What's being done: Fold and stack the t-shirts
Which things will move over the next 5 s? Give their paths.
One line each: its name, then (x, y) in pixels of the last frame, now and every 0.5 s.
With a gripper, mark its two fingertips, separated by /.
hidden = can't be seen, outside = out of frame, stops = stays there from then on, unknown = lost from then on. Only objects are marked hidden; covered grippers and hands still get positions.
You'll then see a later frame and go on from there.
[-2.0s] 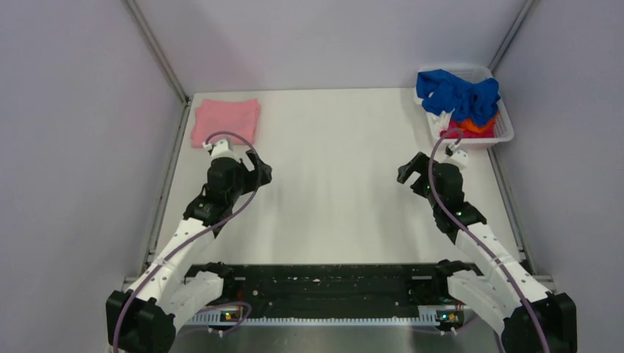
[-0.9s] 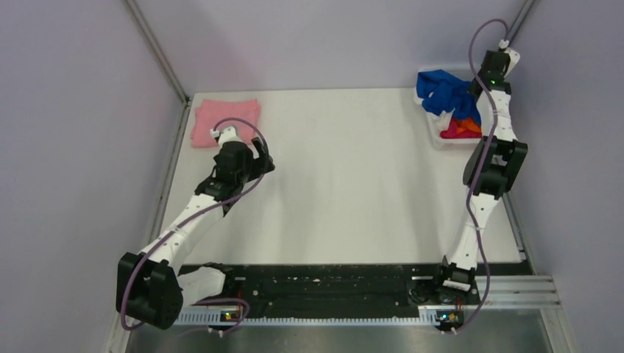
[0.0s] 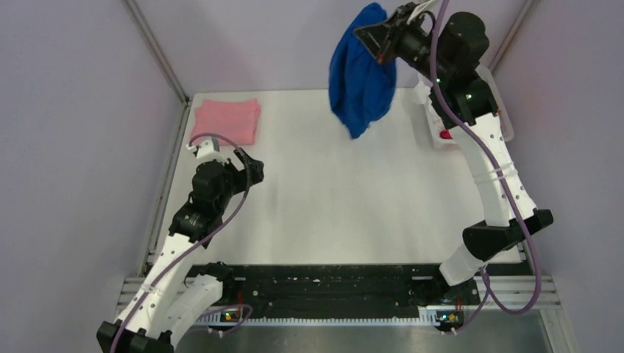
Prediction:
blue printed t-shirt: (362, 72) (317, 190) (349, 204) (349, 195) (349, 173) (348, 151) (345, 152) (343, 167) (341, 162) stops
robot's left gripper: (236, 172)/(260, 161) (228, 189)/(252, 176) (254, 208)/(277, 197) (270, 202)/(291, 191) (291, 179)/(291, 179) (269, 126)/(269, 126) (234, 117)/(234, 117) (254, 117)/(258, 115) (242, 138)/(265, 126) (254, 208)/(278, 198) (268, 207)/(281, 203)
robot's right gripper: (356, 29)/(356, 29) (380, 133)/(382, 133) (405, 159)/(432, 169) (409, 165)/(434, 173) (417, 163)/(418, 163) (436, 128)/(436, 128) (449, 128)/(449, 128) (406, 132)/(407, 132) (398, 127)/(421, 135) (390, 176)/(416, 184) (389, 184)/(414, 192)

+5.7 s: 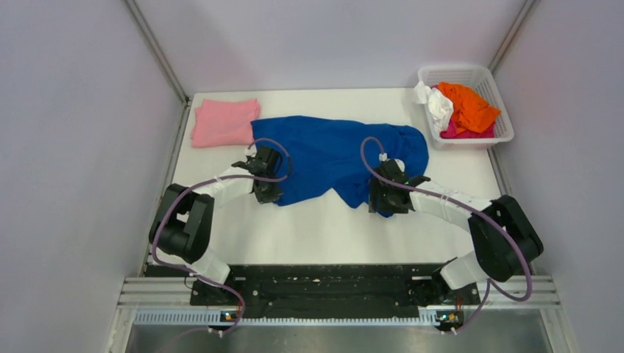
blue printed t-shirt: (340, 160) (340, 159) (345, 146) (352, 141) (355, 182) (334, 207) (327, 210) (327, 210) (327, 204) (329, 194) (329, 194)
robot's left gripper: (274, 199)/(274, 199) (270, 197)/(270, 197) (261, 129)/(261, 129) (185, 85)/(185, 85) (166, 94)/(166, 94) (238, 130)/(238, 130) (237, 139)/(258, 126) (252, 167)/(273, 155) (255, 175)/(276, 162) (249, 172)/(271, 160) (249, 174)/(270, 162)
robot's right gripper: (373, 209)/(391, 210) (386, 203)/(386, 203) (424, 128)/(424, 128) (519, 64)/(519, 64) (562, 54)/(562, 54) (418, 94)/(418, 94) (374, 124)/(398, 125) (363, 143)/(386, 148) (348, 136)/(369, 140) (335, 112)/(355, 115) (334, 117)/(354, 121)

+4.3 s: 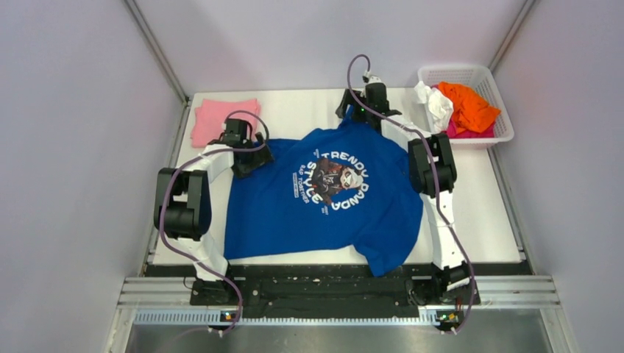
blue printed t-shirt: (329, 194) (329, 194) (327, 192) (326, 190) (326, 190) (328, 188) (333, 181) (339, 172) stops
robot's left gripper: (250, 173)/(272, 161) (249, 174)/(270, 162) (249, 174)/(270, 162) (249, 172)/(270, 159) (251, 158)/(271, 145) (261, 152)/(280, 137) (268, 135)/(283, 118) (273, 124)/(290, 108) (279, 158)/(302, 148) (271, 203)/(294, 192) (264, 198)/(287, 187)
robot's right gripper: (336, 113)/(356, 116) (334, 118)/(354, 120) (325, 108)/(343, 114) (291, 107)/(309, 107) (340, 127)/(364, 127) (360, 149)/(384, 152) (373, 131)/(395, 138) (377, 130)/(399, 135) (369, 183)/(394, 187) (359, 230)/(385, 230) (342, 242)/(366, 236)

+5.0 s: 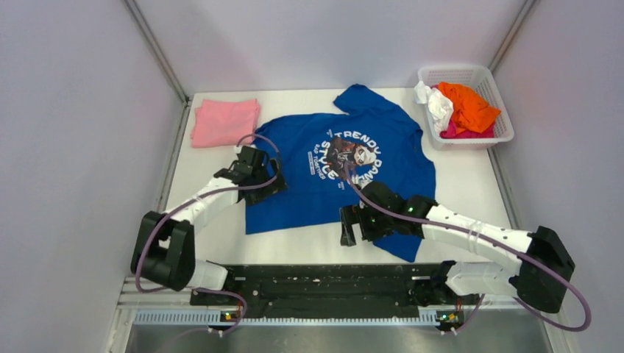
robot's left gripper: (263, 198)/(286, 187) (240, 237)/(258, 223) (242, 235)/(251, 226) (250, 222)/(250, 222) (241, 218)/(241, 218) (241, 218)/(241, 218) (236, 234)/(236, 234) (244, 216)/(244, 216) (240, 182)/(240, 182) (241, 171)/(241, 170) (235, 175)/(252, 156)
robot's right gripper: (343, 240)/(368, 234) (384, 211)/(412, 217) (385, 214)/(412, 219) (386, 217)/(414, 223) (379, 247)/(403, 248) (391, 250)/(392, 250) (395, 275)/(395, 275) (393, 232)/(393, 232) (398, 188)/(398, 188) (393, 163)/(393, 163) (377, 144)/(403, 144)

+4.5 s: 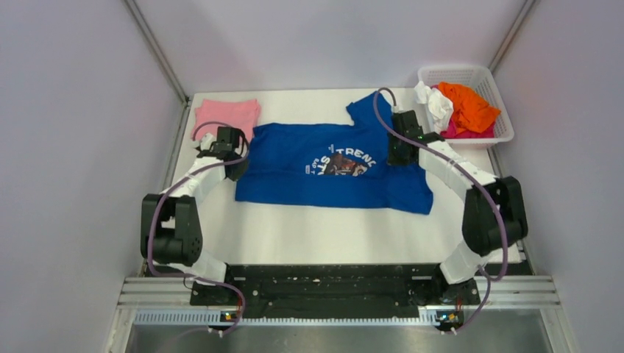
blue printed t-shirt: (337, 163) (337, 163) (337, 163) (337, 163) (337, 171) (336, 192) (335, 199) stops
robot's left gripper: (240, 171)/(241, 170) (236, 175)/(253, 155) (257, 179)/(275, 162) (259, 177)/(277, 160) (260, 195)/(278, 179) (252, 224)/(270, 206) (236, 197)/(257, 179) (233, 148)/(250, 137) (238, 161)/(251, 155) (243, 162)/(243, 162) (243, 162)/(243, 162)
robot's right gripper: (392, 162)/(393, 162) (377, 145)/(403, 145) (361, 163)/(384, 168) (363, 152)/(386, 158) (375, 188)/(398, 198) (382, 213)/(406, 223) (381, 177)/(406, 185) (376, 161)/(402, 166) (380, 164)/(405, 169) (375, 158)/(400, 161) (354, 117)/(374, 118)

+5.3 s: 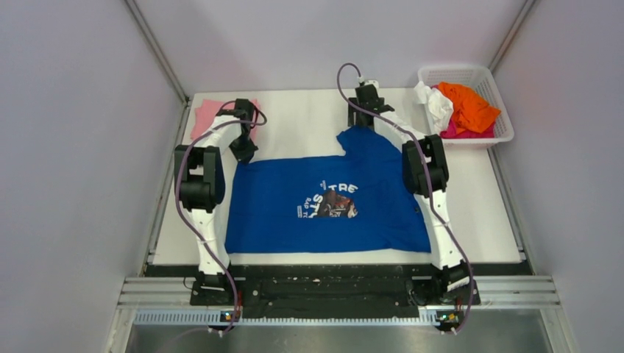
blue printed t-shirt: (334, 199) (334, 200) (334, 202) (333, 207) (332, 213) (332, 215) (332, 216) (331, 216) (328, 204) (325, 184) (331, 174)
robot's left gripper: (245, 163)/(245, 163) (247, 165)/(247, 165) (249, 165)/(249, 165) (245, 184)/(245, 184) (240, 155)/(240, 155) (241, 192)/(241, 192) (230, 210)/(243, 201) (249, 195)/(271, 180) (256, 205)/(276, 190) (280, 220)/(299, 205) (323, 223)/(344, 213)
robot's right gripper: (353, 122)/(371, 122) (364, 126)/(365, 126) (378, 133)/(378, 133) (388, 157)/(388, 157) (397, 164)/(397, 164) (398, 182)/(398, 182) (384, 213)/(407, 214) (363, 201)/(388, 205) (365, 192)/(388, 202) (338, 128)/(358, 133) (320, 116)/(338, 117)

